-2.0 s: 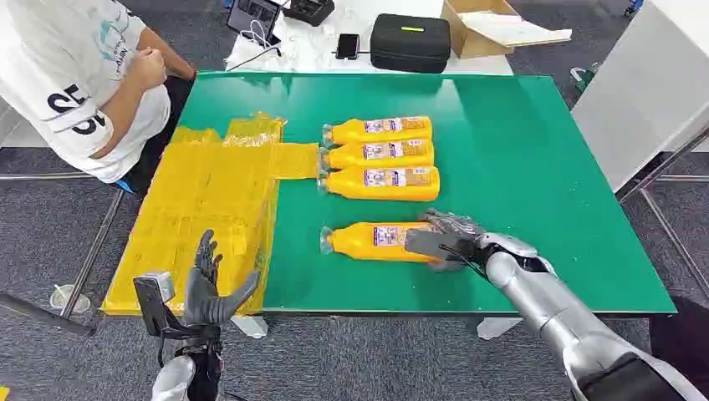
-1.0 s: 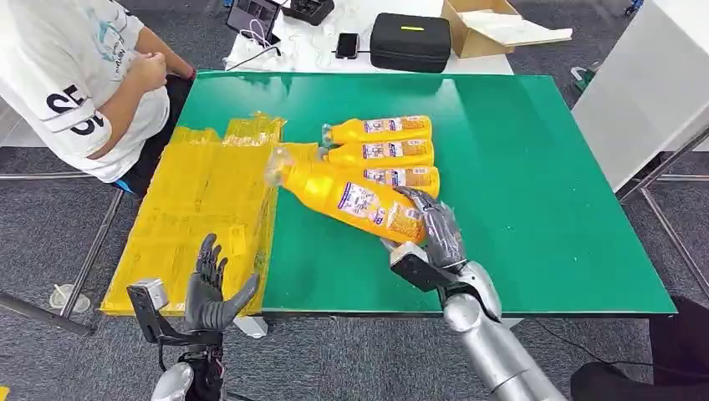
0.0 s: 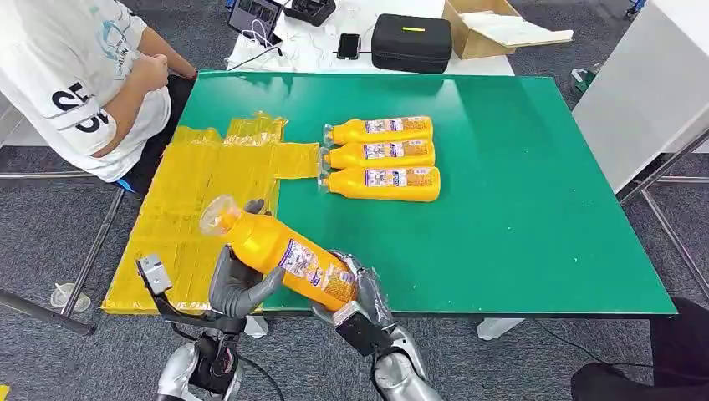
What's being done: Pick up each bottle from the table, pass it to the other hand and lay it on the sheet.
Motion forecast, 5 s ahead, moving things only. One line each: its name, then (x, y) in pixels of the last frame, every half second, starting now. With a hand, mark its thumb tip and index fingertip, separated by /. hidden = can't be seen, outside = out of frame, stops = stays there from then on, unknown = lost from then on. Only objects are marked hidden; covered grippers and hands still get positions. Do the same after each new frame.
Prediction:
orange detergent bottle: (284, 258) (276, 263) (268, 268) (261, 273) (254, 263) (202, 224) (127, 175) (164, 188) (183, 201) (194, 228) (198, 233)
orange detergent bottle: (380, 184) (380, 184) (380, 184) (380, 184) (380, 184) (380, 184) (380, 184) (380, 184) (380, 184) (385, 198) (394, 221)
left robot hand: (280, 270)/(261, 202) (281, 270)/(265, 213) (281, 270)/(268, 225) (278, 271)/(263, 234) (271, 260)/(255, 224) (228, 218)/(197, 187) (168, 172)/(119, 141) (193, 199)/(184, 161) (207, 219)/(215, 178) (221, 244)/(225, 204) (230, 248)/(230, 203)
right robot hand: (315, 308)/(331, 253) (308, 314)/(322, 258) (301, 320)/(312, 264) (296, 323)/(305, 267) (297, 313)/(314, 246) (331, 280)/(347, 213) (389, 252)/(396, 176) (378, 251)/(385, 171) (371, 250)/(377, 171) (357, 252)/(356, 181) (347, 247)/(347, 186)
human hand on the left: (156, 54)/(165, 61) (156, 54)/(165, 61) (156, 54)/(165, 61) (155, 54)/(164, 61) (153, 54)/(162, 61) (151, 55)/(161, 61) (150, 55)/(160, 60) (148, 50)/(158, 55) (213, 48)/(219, 58) (334, 148)/(345, 161) (310, 108)/(321, 121)

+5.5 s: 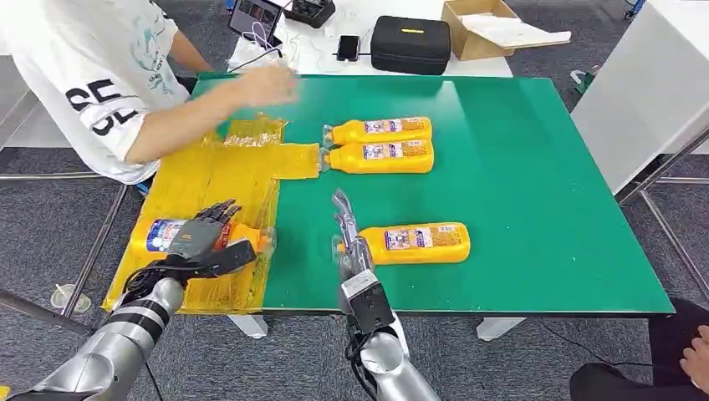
orange detergent bottle: (202, 238) (202, 238) (202, 238) (204, 206) (217, 125) stops
orange detergent bottle: (403, 245) (403, 245) (403, 245) (403, 245) (403, 245) (403, 245) (403, 245) (403, 244) (400, 241) (382, 211) (409, 177)
left robot hand: (239, 253)/(234, 202) (244, 237)/(234, 195) (191, 194)/(148, 162) (189, 222)/(126, 188) (204, 228)/(142, 190) (212, 225)/(155, 186) (218, 225)/(162, 187) (228, 227)/(176, 189) (235, 229)/(184, 191) (240, 236)/(194, 196) (247, 240)/(205, 195)
right robot hand: (338, 243)/(337, 192) (338, 243)/(339, 195) (325, 246)/(358, 183) (389, 223)/(406, 183) (396, 238)/(399, 193) (404, 259)/(399, 201) (418, 263)/(405, 207) (430, 269)/(410, 218) (425, 265)/(410, 219) (403, 244)/(401, 193) (414, 222)/(438, 167)
human hand on the left: (287, 69)/(298, 81) (163, 76)/(171, 87) (154, 170)/(158, 186) (167, 183)/(164, 207) (186, 113)/(188, 131) (173, 87)/(191, 110) (165, 76)/(176, 85) (146, 58)/(154, 66) (145, 60)/(154, 67) (144, 45)/(155, 50) (145, 33)/(156, 37)

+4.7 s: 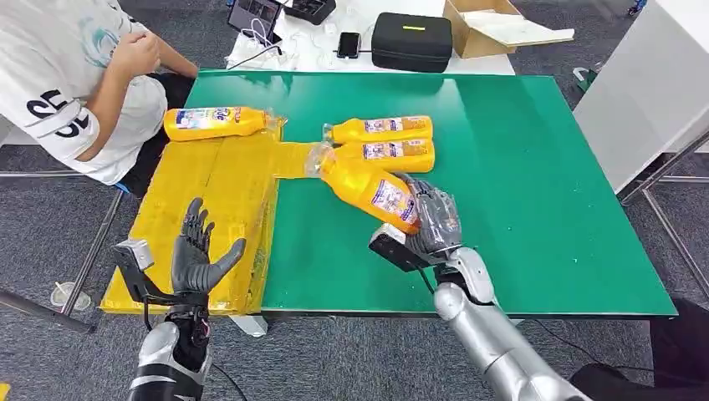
orange detergent bottle: (371, 192) (415, 181) (352, 225) (297, 254) (288, 257) (289, 257) (279, 250) (256, 231) (234, 212) (141, 175) (145, 174)
orange detergent bottle: (378, 156) (378, 156) (378, 156) (388, 193) (399, 236) (401, 244) stops
left robot hand: (241, 240)/(198, 199) (255, 242)/(219, 191) (284, 252)/(261, 186) (299, 258)/(281, 186) (301, 260)/(288, 190) (301, 260)/(290, 204) (288, 249)/(271, 209) (262, 222)/(244, 189) (236, 194)/(217, 168) (178, 163)/(122, 158) (197, 193)/(192, 146)
right robot hand: (389, 230)/(395, 175) (415, 224)/(446, 172) (358, 265)/(380, 210) (309, 295)/(325, 238) (298, 299)/(319, 243) (296, 300)/(318, 243) (298, 295)/(314, 237) (305, 280)/(319, 218) (312, 265)/(325, 198) (366, 253)/(372, 177) (389, 242)/(398, 160)
human hand on the left: (144, 34)/(155, 39) (144, 32)/(156, 37) (250, 92)/(262, 101) (330, 170)/(341, 183) (338, 211)/(349, 228) (271, 135)/(282, 148) (163, 11)/(174, 13) (148, 9)/(159, 13) (132, 8)/(144, 12) (124, 33)/(137, 42) (150, 34)/(163, 43)

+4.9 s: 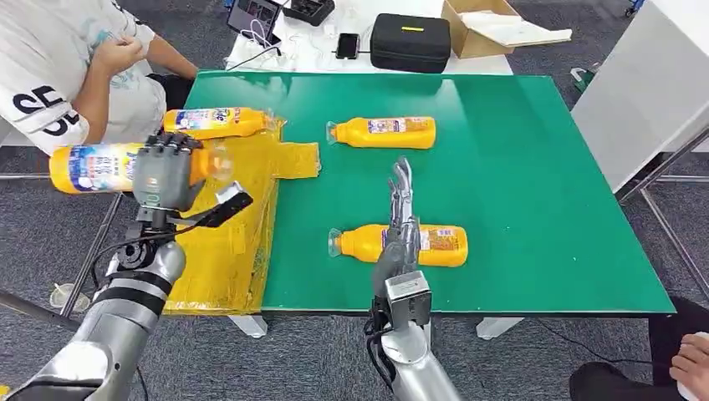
orange detergent bottle: (141, 167) (164, 203) (173, 217) (182, 231) (186, 237) (186, 238) (196, 208) (212, 158) (216, 148) stops
orange detergent bottle: (383, 132) (383, 132) (392, 158) (400, 184) (403, 197) (403, 197) (403, 197) (403, 197) (403, 195) stops
left robot hand: (195, 186)/(187, 137) (206, 219)/(211, 178) (219, 232)/(223, 189) (232, 245)/(235, 200) (238, 250)/(243, 204) (219, 220)/(216, 182) (199, 206)/(172, 172) (186, 216)/(131, 181) (190, 219)/(132, 183) (197, 219)/(144, 183) (205, 220)/(154, 184)
right robot hand: (390, 243)/(400, 161) (385, 240)/(392, 160) (373, 242)/(374, 165) (360, 243)/(355, 171) (353, 244)/(347, 174) (328, 243)/(340, 179) (338, 247)/(356, 188) (381, 254)/(390, 197) (405, 257)/(405, 205) (423, 259)/(416, 212) (436, 261)/(424, 217)
human hand on the left: (128, 40)/(142, 48) (234, 12)/(246, 22) (287, 62)/(298, 71) (340, 111)/(350, 119) (252, 68)/(260, 76) (173, 88)/(177, 98) (174, 118)/(178, 131) (181, 124)/(189, 139) (171, 103)/(179, 116) (155, 75)/(164, 84) (148, 61)/(156, 67)
human hand on the right: (699, 337)/(684, 339) (698, 337)/(681, 339) (702, 346)/(688, 352) (705, 355)/(694, 365) outside outside outside outside outside outside outside

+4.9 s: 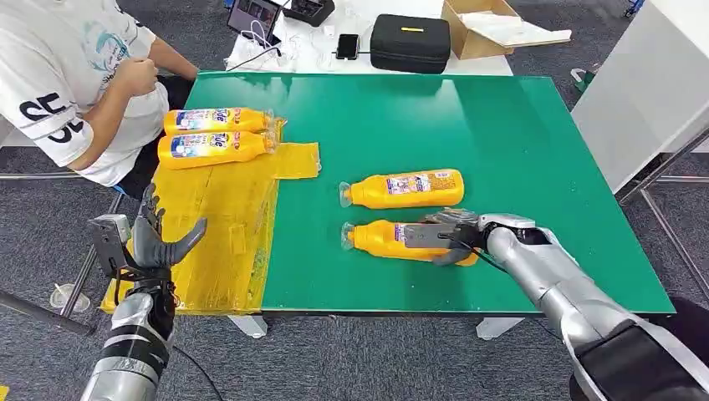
orange detergent bottle: (411, 241) (401, 234) (346, 196) (328, 214) (309, 232) (291, 242) (282, 247) (269, 240) (241, 218) (213, 196) (170, 177)
orange detergent bottle: (403, 189) (403, 189) (406, 194) (419, 216) (431, 238) (436, 247) (436, 247) (434, 248) (429, 250) (423, 252) (422, 253)
left robot hand: (204, 220)/(152, 184) (213, 219)/(164, 183) (233, 227)/(192, 183) (260, 243)/(232, 184) (288, 258)/(272, 186) (300, 261)/(290, 188) (298, 259)/(290, 193) (286, 249)/(276, 190) (260, 220)/(242, 174) (234, 192)/(208, 158) (201, 172)/(135, 166)
right robot hand: (435, 261)/(423, 216) (425, 255)/(417, 210) (366, 235)/(378, 181) (346, 255)/(361, 202) (326, 275)/(344, 223) (307, 288)/(324, 233) (298, 293)/(313, 237) (296, 290)/(311, 233) (295, 280)/(316, 217) (295, 269)/(321, 201) (329, 251)/(339, 183)
human hand on the left: (146, 60)/(155, 66) (154, 59)/(161, 67) (179, 57)/(183, 70) (273, 132)/(271, 147) (366, 206)/(360, 224) (331, 127)/(332, 140) outside outside outside (363, 231)/(357, 261) (267, 1)/(277, 9)

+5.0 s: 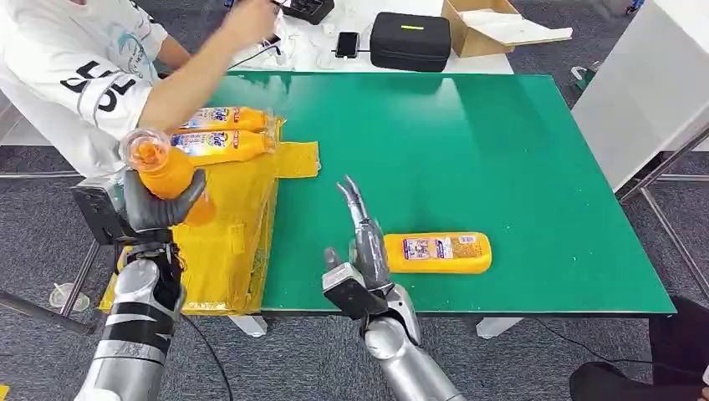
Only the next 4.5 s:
orange detergent bottle: (170, 177) (151, 198) (164, 219) (185, 233) (194, 239) (199, 240) (199, 240) (201, 226) (206, 190) (208, 175)
left robot hand: (201, 172)/(135, 166) (179, 211)/(163, 171) (190, 236)/(191, 191) (207, 250)/(214, 208) (222, 254)/(226, 205) (229, 255)/(233, 205) (226, 241)/(217, 195) (203, 217)/(179, 179) (200, 223)/(153, 182) (204, 223)/(149, 182)
right robot hand: (329, 251)/(339, 183) (396, 233)/(415, 156) (403, 231)/(420, 153) (395, 230)/(404, 154) (382, 235)/(383, 160) (379, 236)/(378, 164) (358, 238)/(367, 174) (342, 246)/(358, 189) (384, 258)/(386, 201) (407, 272)/(399, 213)
human hand on the left: (267, 1)/(277, 9) (149, 16)/(161, 23) (121, 18)/(134, 27) (121, 21)/(133, 31) (126, 24)/(141, 29) (147, 61)/(156, 70) (153, 195)/(149, 215) (157, 189)/(153, 215) (153, 137)/(162, 156) (140, 69)/(154, 80)
human hand on the right: outside (692, 354)/(676, 358) (699, 355)/(685, 358) (706, 357)/(693, 359) outside outside outside outside outside outside

